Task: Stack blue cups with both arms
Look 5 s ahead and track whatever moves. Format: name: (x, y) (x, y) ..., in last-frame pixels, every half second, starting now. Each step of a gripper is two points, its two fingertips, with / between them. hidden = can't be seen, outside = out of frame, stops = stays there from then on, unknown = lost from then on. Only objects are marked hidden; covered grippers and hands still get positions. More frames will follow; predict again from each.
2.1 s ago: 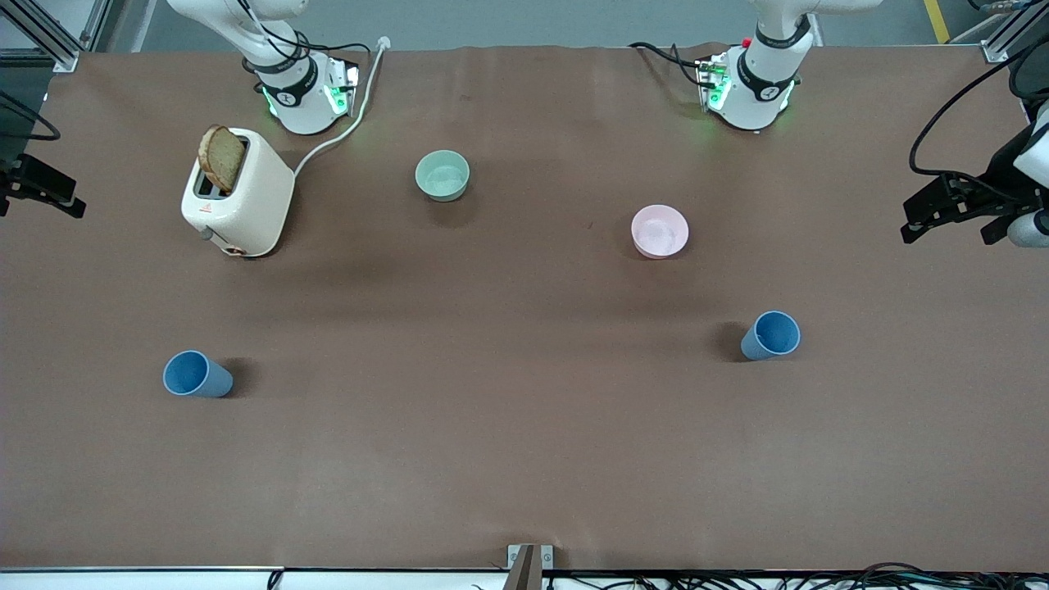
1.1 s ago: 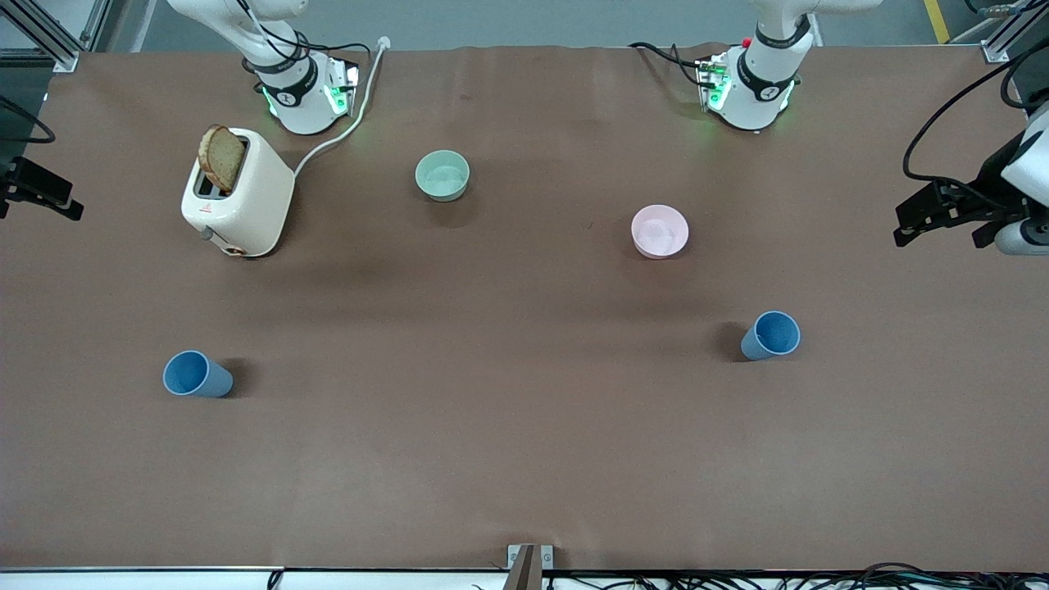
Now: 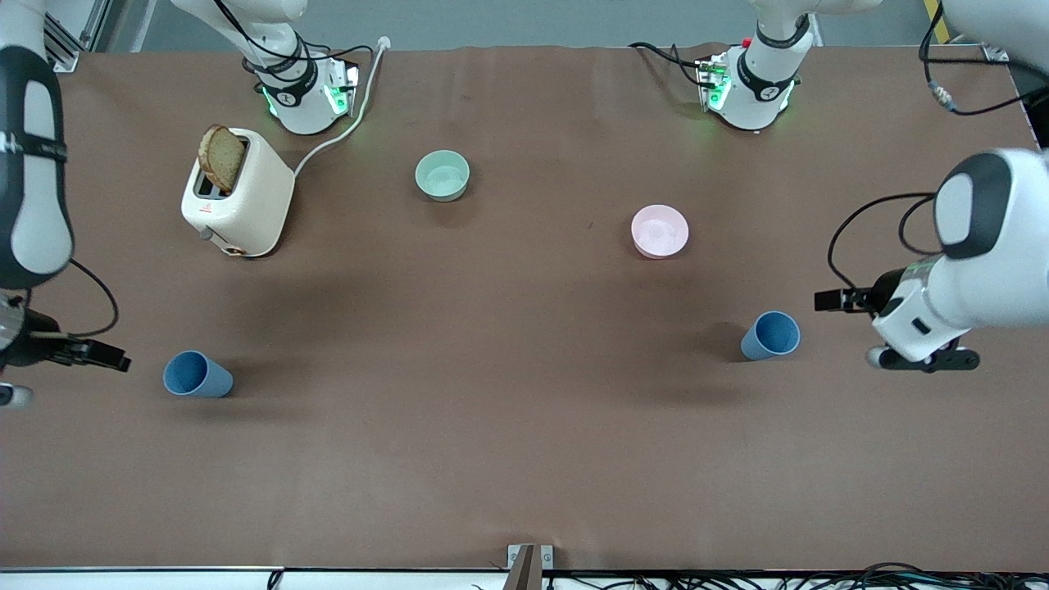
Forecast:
blue cup: (198, 375) (198, 375) (198, 375) (194, 378) (190, 382) (147, 334) (125, 269) (118, 238) (113, 238) (154, 241) (227, 246)
blue cup: (770, 336) (770, 336) (770, 336) (772, 337) (774, 338) (681, 311) hidden hidden (510, 284) stops
robot's left gripper: (819, 305)/(874, 304) (791, 327)/(838, 325) (784, 332)/(829, 330) (782, 333)/(809, 332) (794, 336)/(797, 336) (736, 327)/(739, 328) (579, 290)/(582, 291) (535, 288)/(537, 289) (523, 286)/(531, 293) (534, 267)/(573, 296) (691, 308)/(750, 328)
robot's right gripper: (69, 359)/(122, 365) (128, 373)/(171, 379) (152, 369)/(187, 374) (168, 372)/(183, 374) (167, 378)/(168, 378) (115, 350)/(117, 350) (97, 259)/(100, 259) (89, 233)/(92, 233) (82, 233)/(84, 233) (83, 234)/(86, 234) (137, 234)/(140, 235)

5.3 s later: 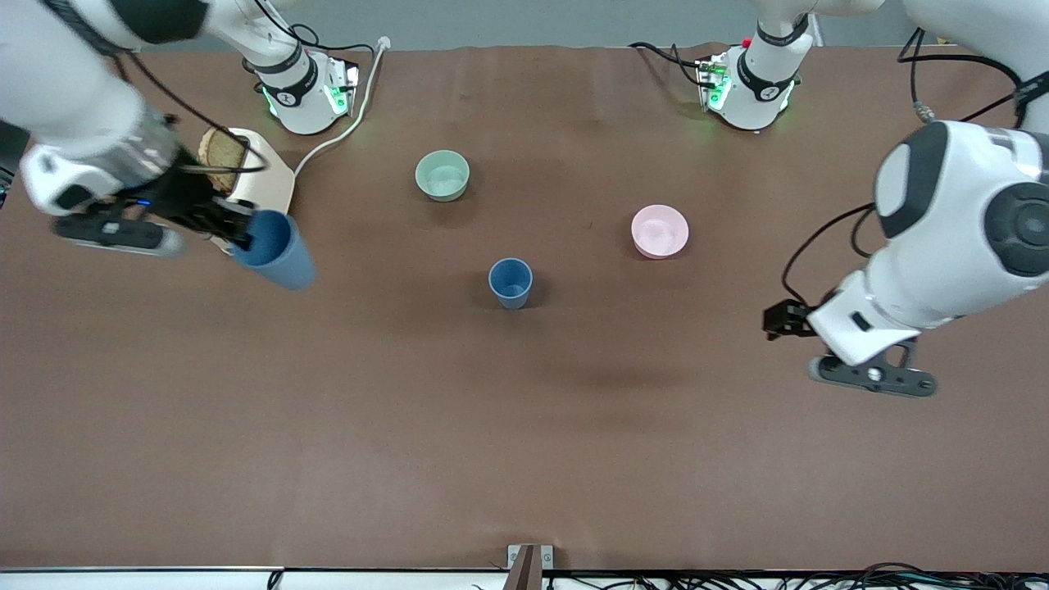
blue cup: (272, 249) (430, 261) (500, 259) (513, 259) (512, 264) (513, 271) stops
robot's left gripper: (772, 335)/(834, 345) (883, 333)/(951, 333) (964, 303)/(1030, 297) (931, 282)/(995, 276) (908, 264)/(975, 259) (911, 265)/(977, 259) (907, 256)/(976, 256) (915, 254)/(985, 253) (918, 254)/(988, 252) (912, 249)/(982, 248) (911, 246)/(982, 246)
robot's right gripper: (243, 243)/(245, 244) (413, 257)/(415, 257) (481, 253)/(483, 253) (490, 253)/(492, 253) (489, 256)/(490, 256) (494, 264)/(496, 265) (466, 267)/(497, 270) (328, 263)/(380, 269) (186, 257)/(240, 265) (52, 242)/(110, 250) outside/(24, 193)

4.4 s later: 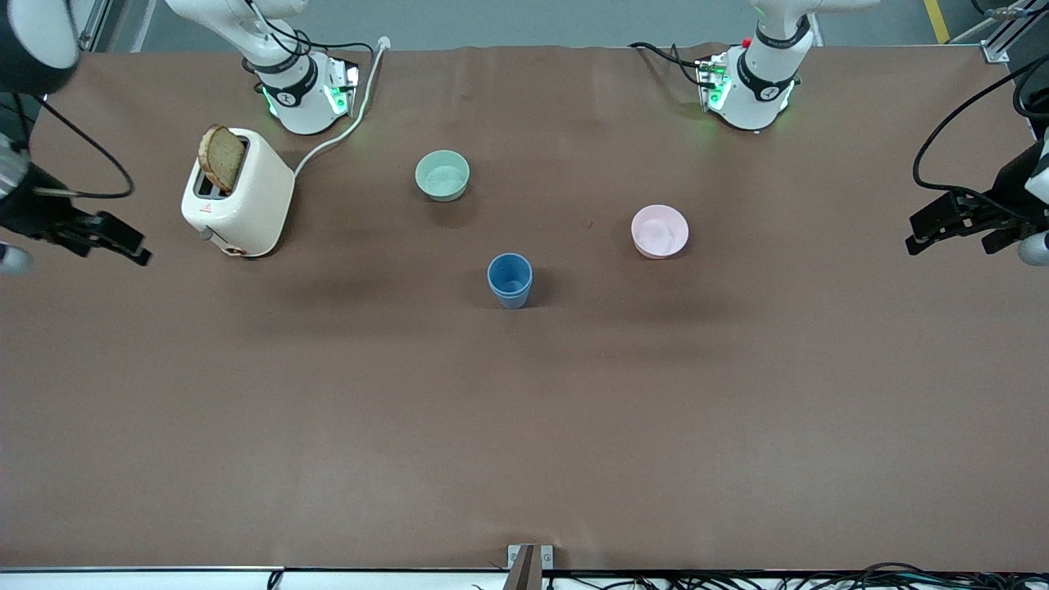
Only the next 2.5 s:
robot's right gripper: (91, 251)/(146, 260) outside/(30, 206) outside/(52, 195) outside/(55, 193) (8, 196)/(81, 194) (6, 196)/(78, 195)

